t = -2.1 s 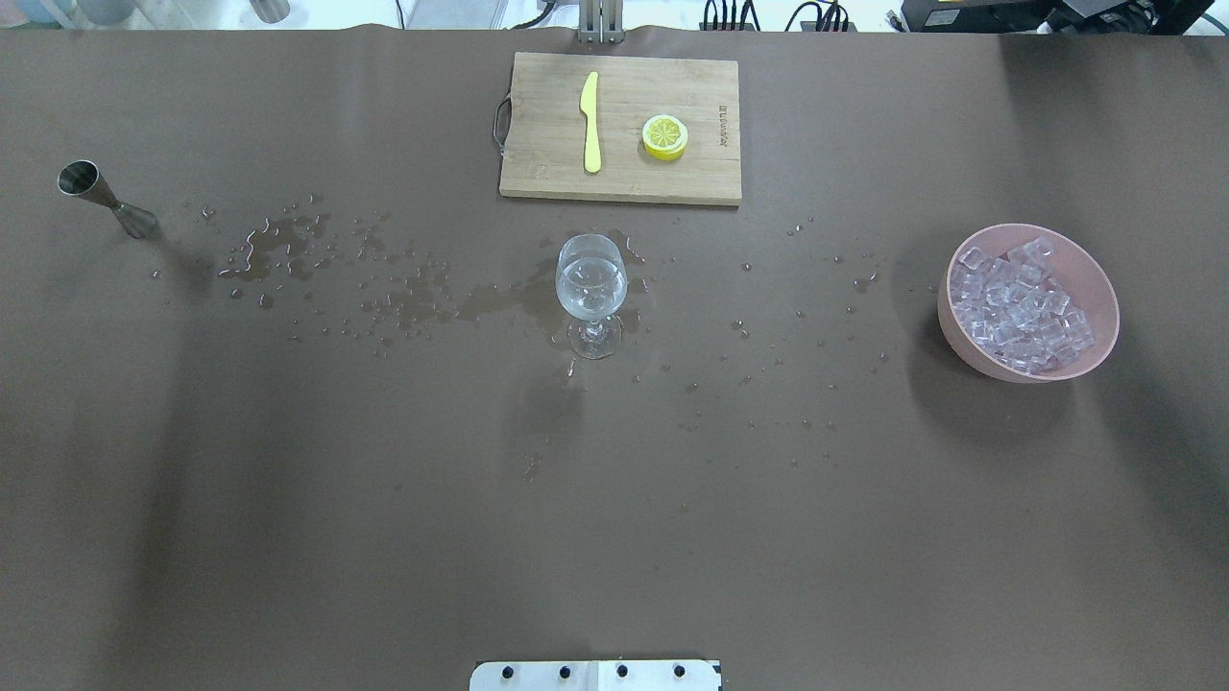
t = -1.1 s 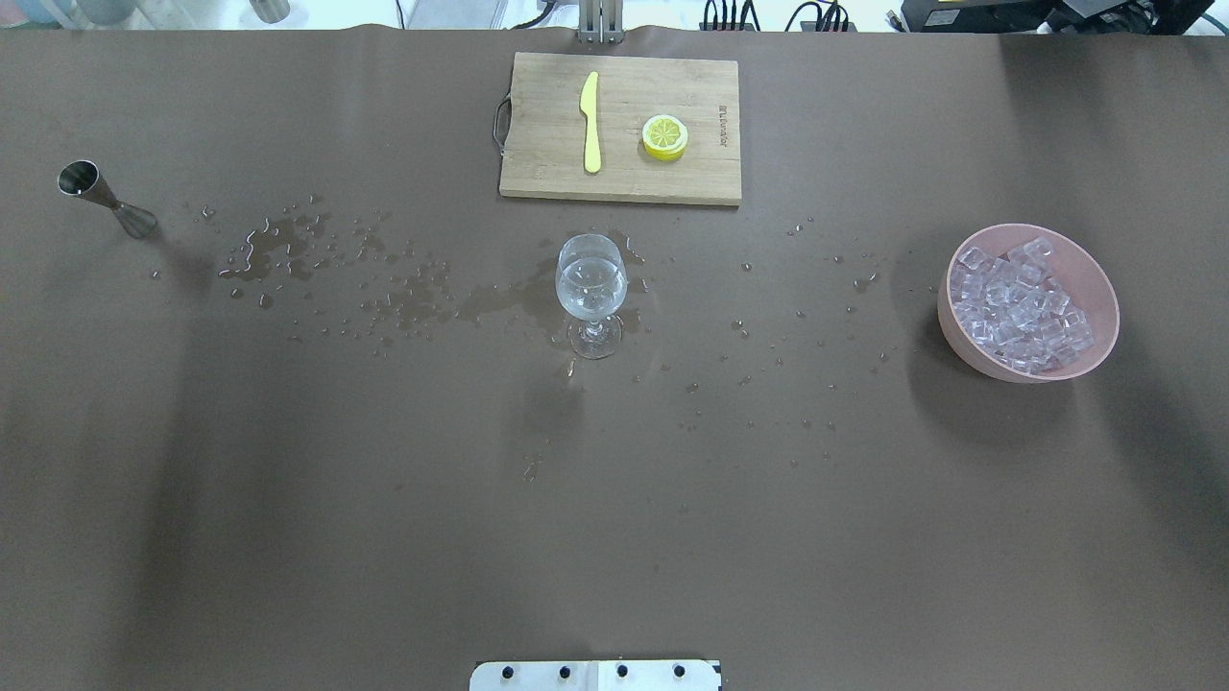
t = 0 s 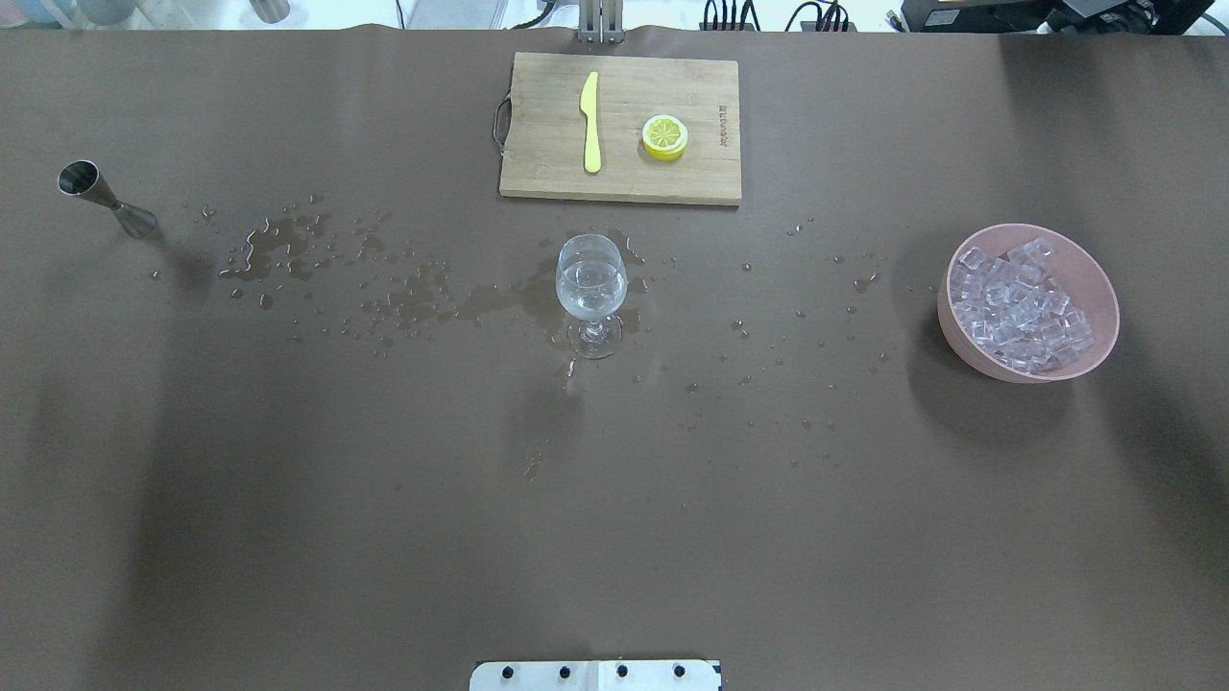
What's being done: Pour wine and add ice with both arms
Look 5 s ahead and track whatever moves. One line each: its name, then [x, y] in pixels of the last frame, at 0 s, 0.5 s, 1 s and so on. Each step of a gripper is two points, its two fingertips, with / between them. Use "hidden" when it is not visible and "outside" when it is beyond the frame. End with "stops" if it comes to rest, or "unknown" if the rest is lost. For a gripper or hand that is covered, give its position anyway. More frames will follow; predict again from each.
robot's left gripper: outside outside outside/[0, 233] outside/[24, 244] outside/[34, 185] outside/[48, 190] [37, 170]/[97, 182] [50, 180]/[113, 192] [71, 199]/[135, 211] [60, 212]/[125, 224] [71, 203]/[136, 212]

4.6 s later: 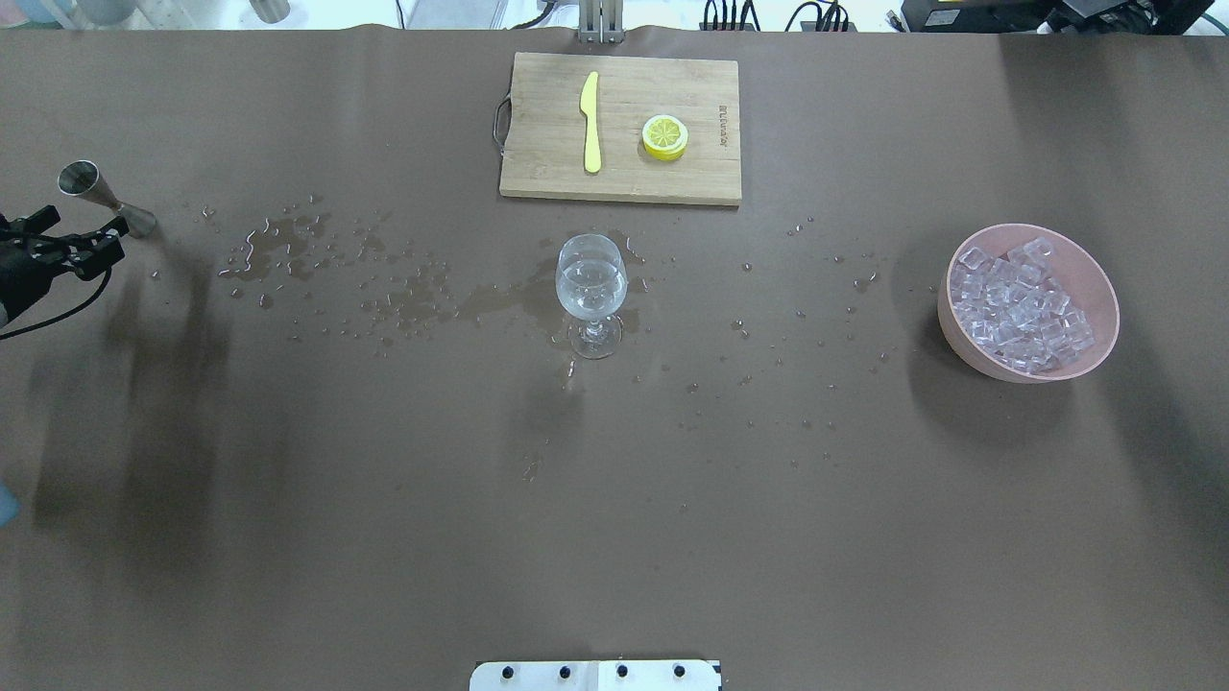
steel jigger: [108, 200] [108, 200] [108, 200] [108, 200] [108, 200] [104, 196] [146, 160] [228, 150] [321, 153] [432, 203] [495, 247]
robot's left gripper: [61, 211]/[125, 222] [77, 200]/[142, 209] [88, 199]/[152, 208] [88, 199]/[145, 206] [93, 190]/[141, 196] [114, 187]/[132, 189] [157, 152]/[175, 155] [214, 117]/[232, 121] [339, 137]/[357, 141] [442, 190]/[462, 196] [493, 228]/[513, 238]

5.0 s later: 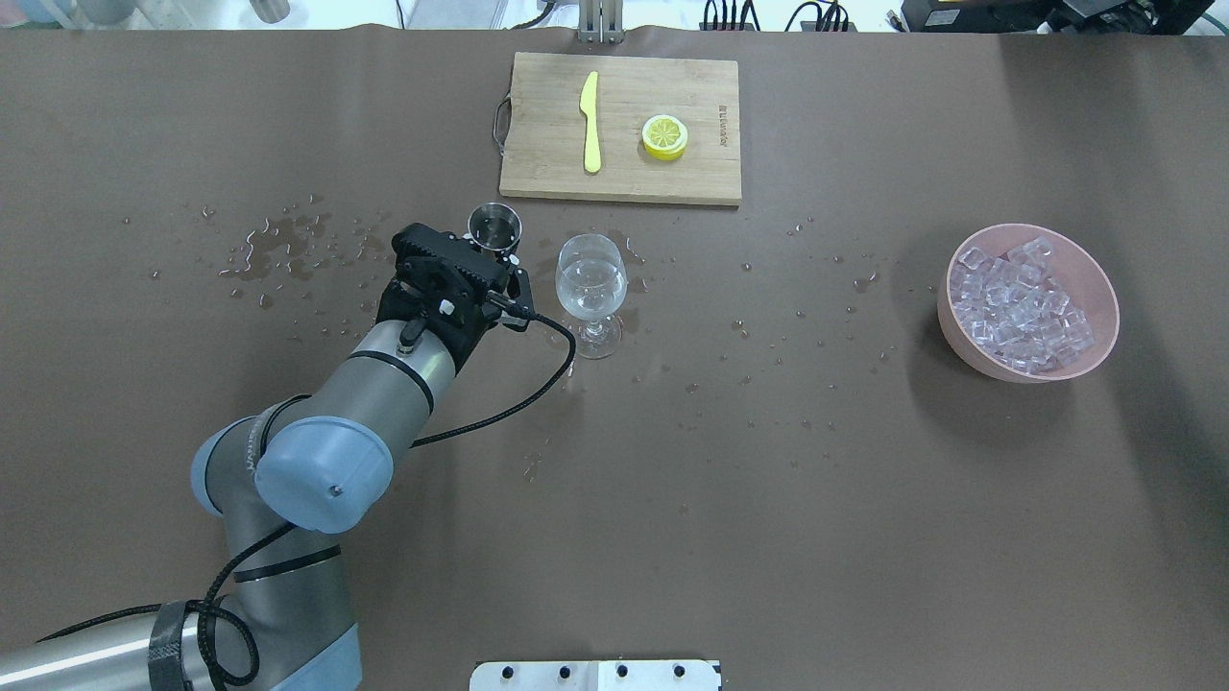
steel jigger: [501, 251] [521, 251] [540, 251] [540, 250] [529, 242] [512, 220] [505, 220] [503, 220] [491, 215] [382, 192] [273, 168]
robot's left gripper: [495, 230]/[515, 240] [514, 223]/[533, 236] [523, 231]/[539, 247] [535, 227]/[546, 245] [527, 216]/[535, 236] [512, 195]/[518, 215] [499, 197]/[502, 218] [501, 198]/[503, 218] [508, 193]/[514, 213] [453, 164]/[469, 181] [316, 126]/[338, 137]

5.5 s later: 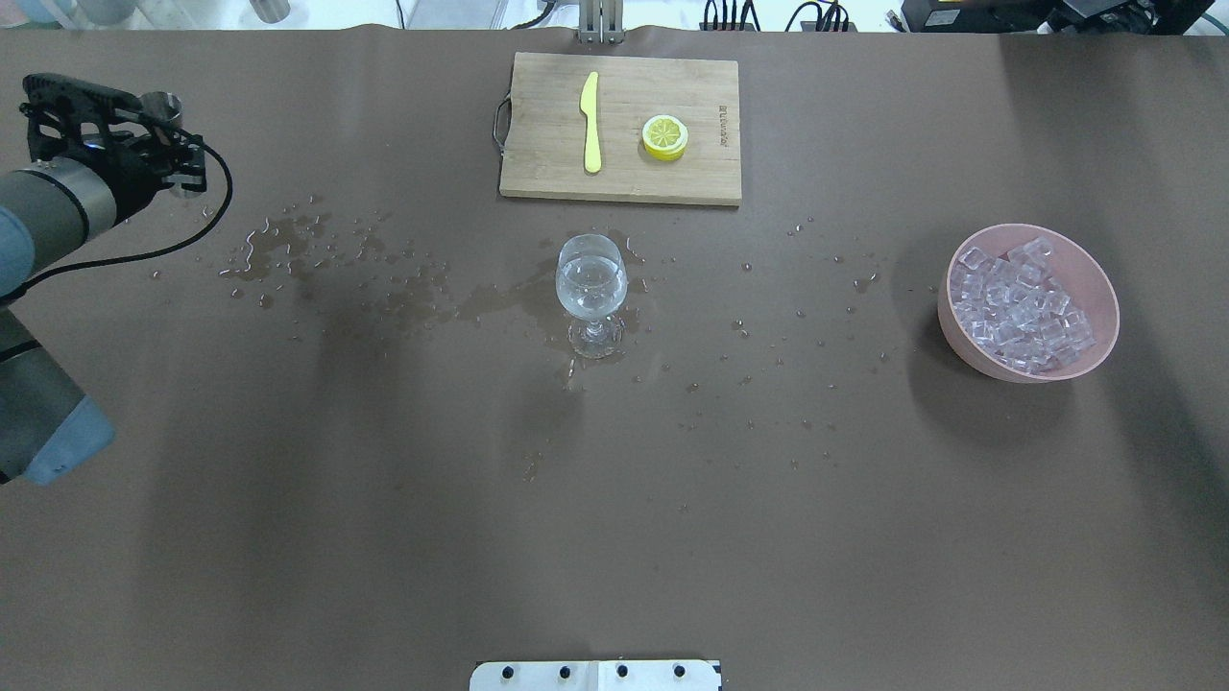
steel jigger: [171, 146] [128, 177] [87, 208] [98, 219] [106, 227] stops
robot's left gripper: [183, 137]/[204, 142] [120, 184]/[137, 188] [104, 201]/[121, 204] [96, 200]/[130, 207] [73, 202]/[135, 216] [25, 217]/[87, 232] outside outside outside outside outside
robot's right gripper: outside outside outside outside outside outside outside outside outside [1170, 255]/[1208, 238] [1048, 288]/[1105, 265]

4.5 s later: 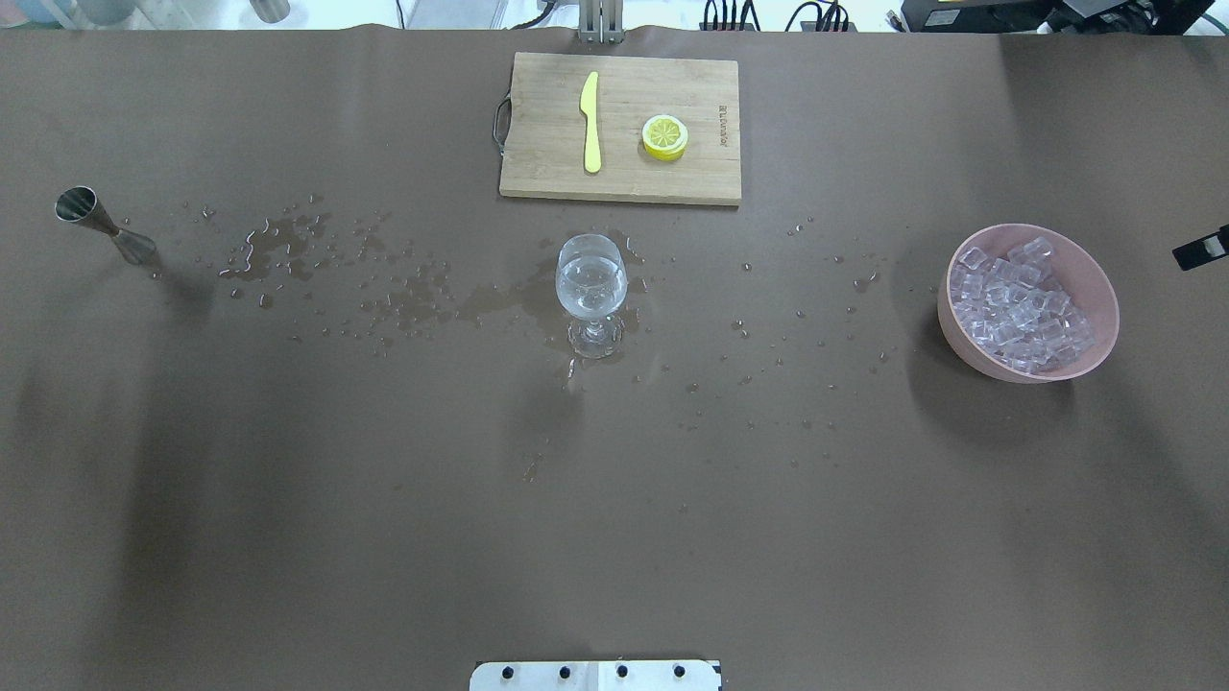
clear ice cube: [1016, 319] [1016, 319] [1016, 319] [1016, 319] [1016, 319] [1014, 319] [947, 257] [797, 210] [630, 186] [606, 204] [603, 231]
robot's right gripper: [1173, 254]/[1211, 238] [1050, 287]/[1107, 264] [1023, 310]/[1080, 287] [1003, 308]/[1055, 286] [1004, 314]/[1044, 298] [1009, 313]/[1024, 307] [942, 255]/[957, 250] [782, 206]/[801, 206] [610, 184]/[631, 188] [568, 191]/[590, 196] [587, 227]/[608, 232]

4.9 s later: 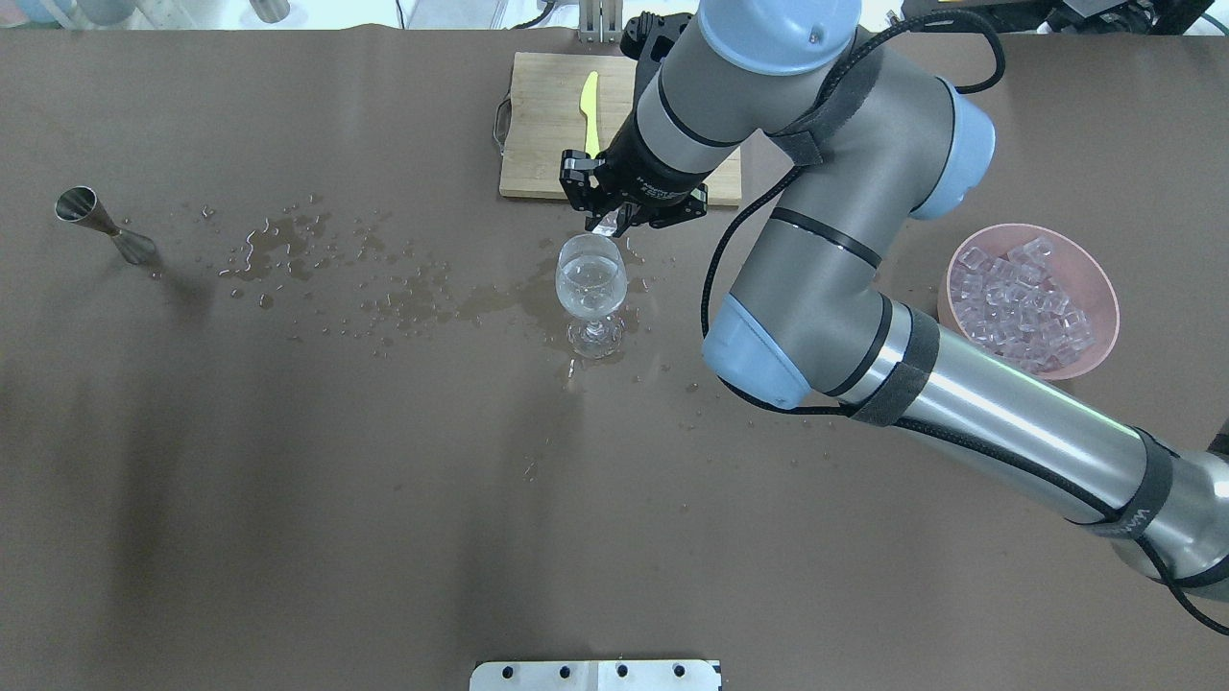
clear ice cube: [605, 225] [597, 262] [592, 288] stops
robot's right gripper: [589, 222]/[610, 226] [578, 242]/[600, 246] [562, 235]/[630, 249] [714, 225]/[792, 234] [934, 217]/[1004, 209] [1143, 250]/[1208, 226] [1218, 278]/outside [1219, 273]/outside [1215, 268]/outside [1217, 268]/outside outside

